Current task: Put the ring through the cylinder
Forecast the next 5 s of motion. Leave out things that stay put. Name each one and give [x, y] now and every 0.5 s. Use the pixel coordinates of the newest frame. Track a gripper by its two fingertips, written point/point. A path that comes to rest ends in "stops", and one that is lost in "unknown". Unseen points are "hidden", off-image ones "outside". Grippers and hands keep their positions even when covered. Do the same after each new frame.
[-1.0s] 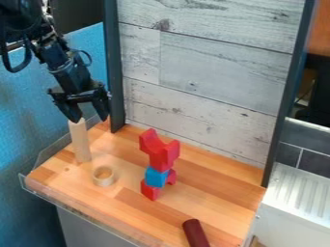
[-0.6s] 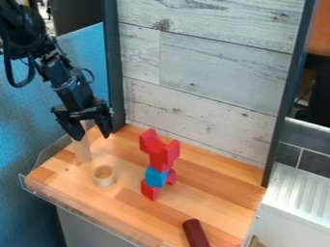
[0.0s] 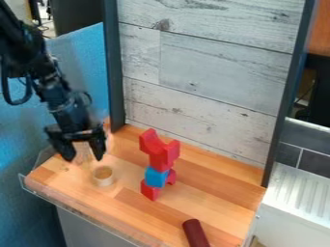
wooden ring: [104, 176] [104, 176] [104, 176] [104, 176] [104, 176] [95, 160] [81, 138] [70, 120] [66, 108] [74, 117] [78, 120]
black robot gripper: [70, 161]/[99, 160] [81, 163]/[110, 164] [86, 173]/[114, 175] [87, 178]/[116, 181] [91, 182]/[118, 185] [83, 167]/[109, 165] [69, 147]/[95, 140] [57, 128]/[84, 121] [53, 117]/[80, 111] [61, 125]/[88, 120] [66, 128]/[93, 123]

